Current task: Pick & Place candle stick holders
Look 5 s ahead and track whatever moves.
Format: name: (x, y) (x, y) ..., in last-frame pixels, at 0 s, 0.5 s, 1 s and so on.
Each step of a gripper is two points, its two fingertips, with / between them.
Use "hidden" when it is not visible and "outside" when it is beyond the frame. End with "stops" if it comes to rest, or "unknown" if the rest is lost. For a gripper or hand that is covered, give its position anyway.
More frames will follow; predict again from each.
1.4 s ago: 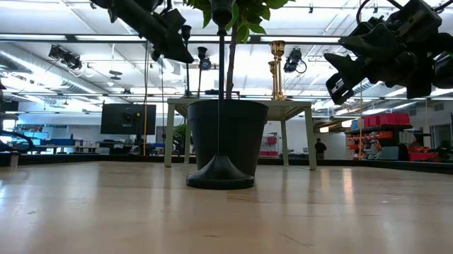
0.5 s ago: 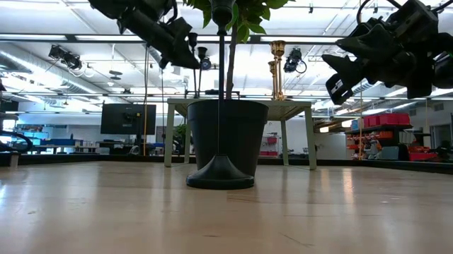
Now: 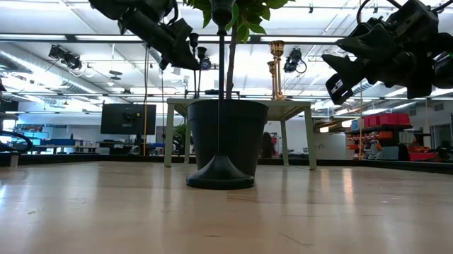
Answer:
robot's left gripper: (198, 77)/(198, 76) (197, 78)/(199, 76) (196, 79)/(201, 75) (192, 83)/(196, 79) (172, 80)/(178, 77) (145, 79)/(149, 71) (138, 55)/(130, 39) (137, 50)/(125, 33) (164, 82)/(156, 70) (194, 105)/(192, 96) (227, 103)/(230, 97)
robot's right gripper: (336, 46)/(325, 58) (336, 46)/(325, 58) (336, 46)/(325, 58) (336, 47)/(325, 59) (336, 50)/(325, 62) (336, 53)/(326, 65) (336, 53)/(326, 66) (336, 54)/(326, 66) stops

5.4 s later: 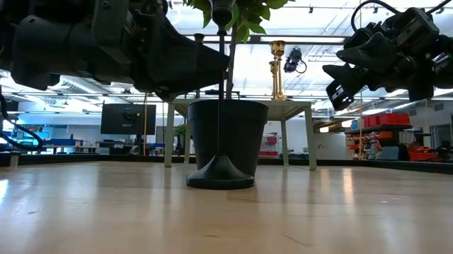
black candlestick holder: (221, 95) (221, 95) (221, 95) (221, 95) (221, 95) (216, 94) (187, 82) (141, 58) (139, 45) (147, 44) (165, 38)
robot's left gripper: (235, 91)/(238, 82) (240, 80)/(242, 68) (240, 80)/(242, 68) (240, 78)/(242, 70) (241, 76)/(241, 72) (241, 74)/(241, 74) (206, 51)/(206, 50) (157, 43)/(157, 43) (147, 33)/(147, 33) (150, 28)/(150, 28) (173, 36)/(173, 36)

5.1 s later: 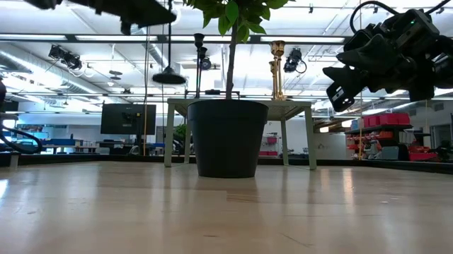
black candlestick holder: (170, 36) (177, 49) (189, 55) (196, 62) stops
robot's left gripper: (177, 29)/(177, 29) (185, 37)/(185, 37) (195, 49)/(195, 48) (203, 60)/(203, 60) (204, 59)/(205, 59) (204, 60)/(205, 58) (202, 64)/(205, 60) (200, 69)/(205, 63) (186, 65)/(191, 58) (167, 64)/(170, 53) (154, 68)/(155, 58)
robot's right gripper: (336, 60)/(326, 71) (336, 60)/(326, 71) (335, 61)/(325, 72) (335, 63)/(325, 75) (334, 64)/(324, 75) (334, 64)/(325, 75) (334, 65)/(325, 76) (334, 65)/(325, 76) (334, 66)/(325, 77) (334, 64)/(324, 76) (332, 53)/(322, 63)

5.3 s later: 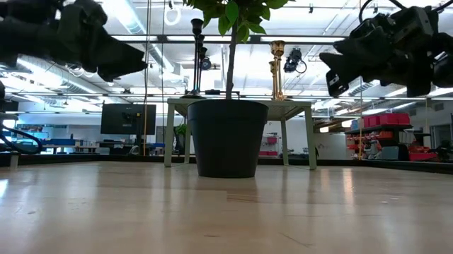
robot's left gripper: (152, 74)/(150, 64) (144, 82)/(143, 75) (133, 77)/(130, 68) (126, 75)/(123, 65) (124, 66)/(120, 56) (123, 65)/(119, 55) (120, 74)/(112, 65) stops
robot's right gripper: (331, 49)/(321, 58) (353, 39)/(341, 49) (369, 21)/(356, 32) (379, 8)/(364, 20) outside (387, 15)/(374, 24) (374, 45)/(365, 54) (380, 46)/(369, 56) stops

